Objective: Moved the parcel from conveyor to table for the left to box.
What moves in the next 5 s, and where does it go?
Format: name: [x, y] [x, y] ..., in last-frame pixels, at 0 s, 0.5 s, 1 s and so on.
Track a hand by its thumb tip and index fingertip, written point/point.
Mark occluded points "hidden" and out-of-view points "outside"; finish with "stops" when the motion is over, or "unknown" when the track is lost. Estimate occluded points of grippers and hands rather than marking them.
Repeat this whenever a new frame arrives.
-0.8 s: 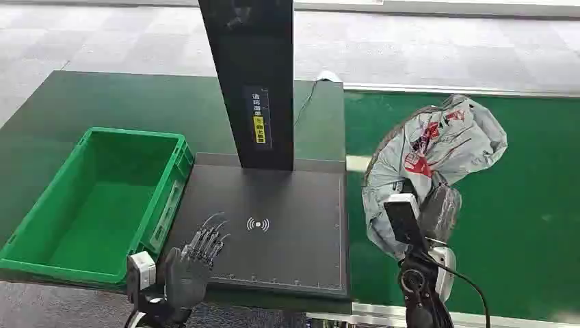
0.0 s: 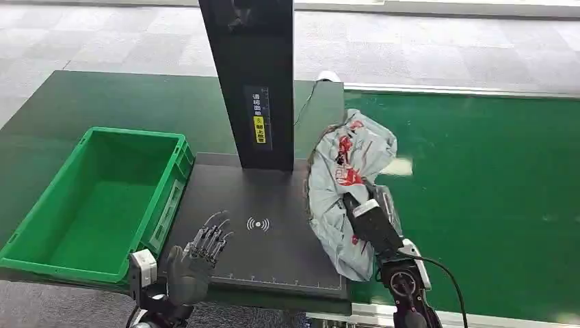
crumpled grey plastic parcel with red print: [349, 190] [279, 258] [275, 270] [272, 263] [292, 263] [298, 268] [305, 273] [305, 273] [303, 271] [300, 270] [298, 269]
flat white plastic parcel with red print: hidden hidden hidden hidden hidden hidden [578, 214] [576, 228] [573, 240] [570, 246] [567, 250]
left robot hand: [176, 246]/[226, 212] [174, 248]/[227, 215] [172, 250]/[220, 216] [185, 245]/[216, 212] [206, 268]/[235, 214] [216, 275]/[242, 217] [258, 288]/[259, 225] [264, 281]/[255, 224] [262, 272]/[250, 221] [253, 264]/[242, 226] [229, 247]/[224, 230]
right robot hand: [348, 194]/[365, 178] [281, 267]/[284, 240] [277, 286]/[275, 256] [280, 274]/[270, 205] [284, 256]/[285, 182] [285, 251]/[290, 177] [291, 245]/[301, 171] [294, 247]/[308, 173] stops

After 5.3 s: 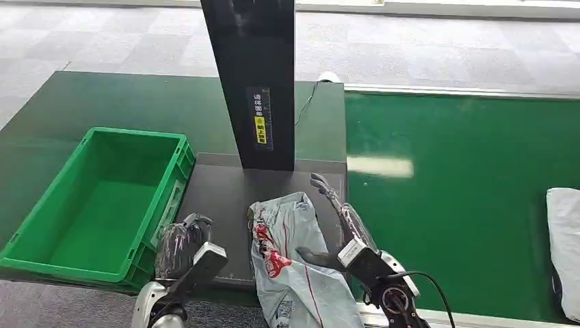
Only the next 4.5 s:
crumpled grey plastic parcel with red print: [298, 269] [298, 269] [298, 269] [299, 269] [300, 270] [303, 271] [306, 272] [313, 275] [303, 282] [276, 279]
flat white plastic parcel with red print: [565, 250] [563, 252] [560, 253] [557, 254] [554, 255] [551, 255] [548, 255] [545, 257] [542, 256] [538, 256]
left robot hand: [208, 232]/[209, 220] [190, 222]/[181, 204] [179, 244]/[155, 196] [209, 273]/[195, 208] [270, 299]/[266, 230] [272, 297]/[270, 239] [274, 296]/[274, 248] [275, 278]/[280, 256] [256, 256]/[262, 252] [227, 237]/[237, 241]

